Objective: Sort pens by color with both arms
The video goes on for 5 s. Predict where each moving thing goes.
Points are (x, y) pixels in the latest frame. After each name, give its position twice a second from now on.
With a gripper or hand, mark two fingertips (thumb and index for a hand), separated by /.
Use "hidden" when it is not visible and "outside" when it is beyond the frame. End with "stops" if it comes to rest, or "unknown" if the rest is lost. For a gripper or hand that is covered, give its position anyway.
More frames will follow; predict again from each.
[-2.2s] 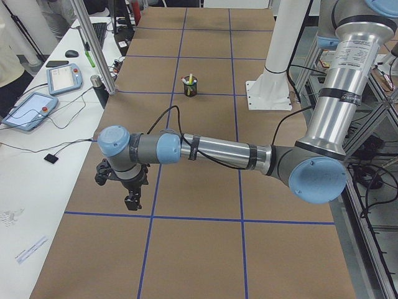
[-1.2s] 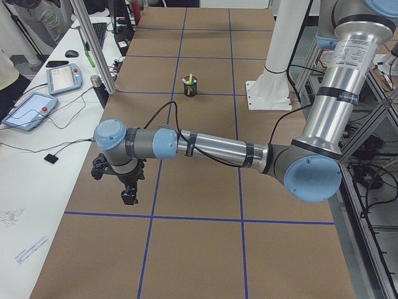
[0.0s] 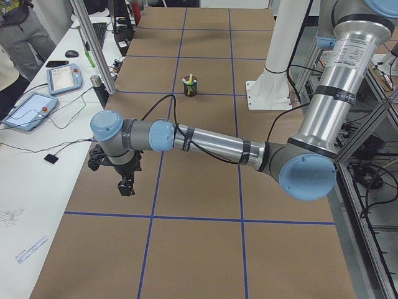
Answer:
robot's left gripper: (132, 193)/(139, 172) (131, 192)/(138, 171) (130, 190)/(137, 168) (130, 187)/(136, 166) (129, 185)/(136, 164) (130, 184)/(136, 163) (131, 184)/(137, 163) (131, 183)/(137, 162) stops
robot's right gripper: (185, 5)/outside (174, 8)/(175, 0) (171, 11)/(170, 3) (170, 27)/(171, 19) (176, 43)/(184, 37) (184, 58)/(194, 51) (191, 71)/(200, 64) (195, 78)/(201, 72) (195, 82)/(201, 77) stops

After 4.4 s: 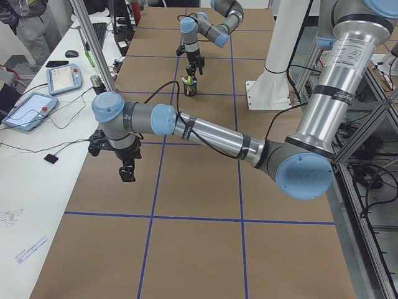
blue pen: (190, 86) (190, 86) (190, 86) (190, 86) (190, 86) (190, 85) (190, 84) (190, 82) (188, 64) (180, 54) (164, 53)
robot's left gripper: (133, 180)/(139, 159) (133, 180)/(139, 159) (133, 180)/(139, 159) (133, 180)/(139, 159) (133, 180)/(139, 159) (133, 180)/(139, 159) (133, 180)/(139, 159) (133, 179)/(139, 158) (136, 171)/(141, 151) (153, 133)/(156, 116) (162, 106)/(164, 92)
robot's right gripper: (195, 81)/(201, 76) (194, 80)/(200, 75) (192, 81)/(198, 76) (192, 83)/(197, 77) (194, 84)/(199, 79) (194, 84)/(199, 80) (196, 83)/(197, 81) (194, 80)/(195, 79) (195, 62)/(196, 61) (185, 43)/(187, 42) (169, 39)/(170, 38)

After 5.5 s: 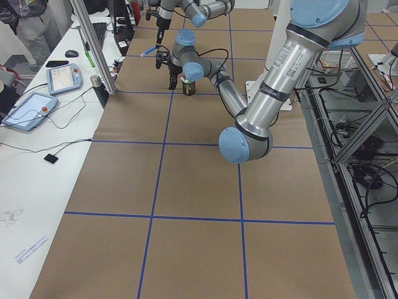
blue pen: (148, 52) (157, 60) (165, 69) (171, 79) (172, 86) stops
white marker with red cap: (187, 84) (187, 84) (187, 84) (187, 84) (187, 84) (187, 84) (187, 82) (188, 78) (188, 74) (180, 76) (171, 78)
robot's left gripper: (170, 89)/(171, 76) (178, 83)/(178, 70) (179, 81)/(179, 70) (181, 81)/(181, 73) (181, 80)/(181, 75) (179, 81)/(179, 76) (179, 79)/(179, 77) (179, 77)/(179, 75) (178, 67)/(179, 64) (166, 58)/(166, 55) (149, 62)/(149, 60)
robot's right gripper: (158, 50)/(158, 48) (157, 57)/(157, 56) (159, 62)/(160, 60) (156, 59)/(159, 53) (154, 52)/(158, 45) (153, 42)/(158, 36) (153, 40)/(159, 34) (153, 40)/(159, 34) (153, 41)/(159, 35) (157, 42)/(164, 37) (169, 47)/(178, 44)

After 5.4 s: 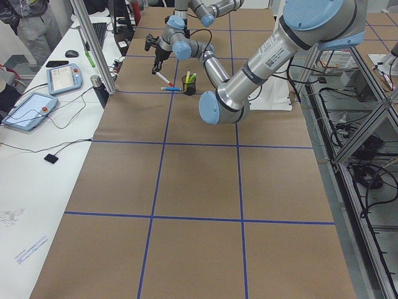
white marker with red cap: (164, 79) (171, 84) (168, 89) (164, 93) (162, 94) (162, 94) (162, 94) hidden hidden hidden hidden
robot's left gripper: (153, 74)/(153, 72) (160, 82)/(160, 80) (158, 80)/(158, 78) (158, 80)/(158, 78) (156, 79)/(156, 70) (152, 88)/(153, 78) (146, 107)/(150, 95) (140, 127)/(146, 114) (138, 141)/(144, 127) (135, 147)/(142, 132) (135, 147)/(142, 132)
robot's right gripper: (177, 52)/(185, 49) (185, 57)/(195, 54) (188, 61)/(197, 60) (192, 66)/(199, 65) (192, 68)/(199, 67) (191, 71)/(198, 70) (190, 76)/(196, 74) stops

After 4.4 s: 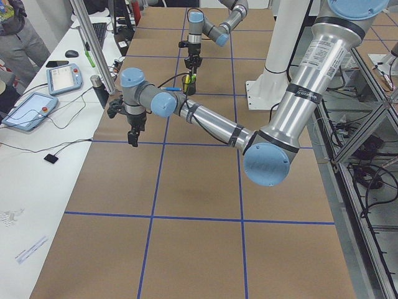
green highlighter pen: (191, 81) (191, 82) (191, 82) (191, 83) (191, 83) (191, 83) (190, 81) (188, 78) (184, 73) (178, 64) (172, 58)
robot's left gripper: (135, 146)/(142, 132) (135, 147)/(142, 132) (135, 147)/(142, 132) (135, 147)/(142, 133) (135, 147)/(142, 133) (135, 147)/(142, 133) (136, 146)/(142, 131) (136, 145)/(143, 130) (137, 142)/(143, 127) (135, 146)/(139, 131) (133, 185)/(136, 167)
robot's right gripper: (191, 76)/(195, 76) (190, 76)/(194, 75) (190, 76)/(196, 75) (192, 78)/(196, 77) (193, 79)/(197, 78) (194, 79)/(196, 79) (194, 79)/(196, 78) (192, 74)/(194, 74) (190, 66)/(192, 65) (186, 54)/(188, 54) (176, 51)/(178, 51)

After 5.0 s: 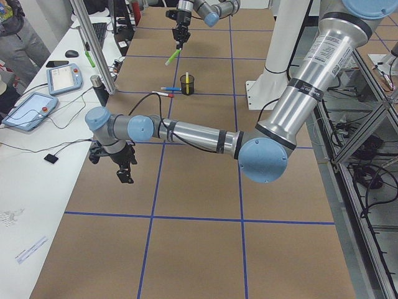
green highlighter pen: (173, 57) (165, 68) (158, 80) hidden hidden hidden hidden (168, 100) stops
person's hand: outside outside outside outside outside outside outside outside outside (42, 43)/(48, 42) (54, 46)/(60, 46)
robot's left gripper: (132, 183)/(135, 165) (136, 190)/(138, 171) (136, 190)/(138, 171) (136, 189)/(138, 170) (136, 174)/(136, 157) (151, 137)/(146, 123) (163, 108)/(152, 98) (177, 86)/(165, 80) (190, 78)/(176, 75) (192, 74)/(179, 71) (192, 74)/(181, 71)
robot's right gripper: (177, 51)/(179, 51) (158, 59)/(159, 59) (158, 78)/(159, 78) (164, 85)/(165, 85) (162, 83)/(165, 82) (154, 66)/(159, 66) (162, 39)/(167, 40) (169, 31)/(171, 28) (180, 22)/(181, 15) (191, 12)/(192, 6) (196, 8)/(198, 2)

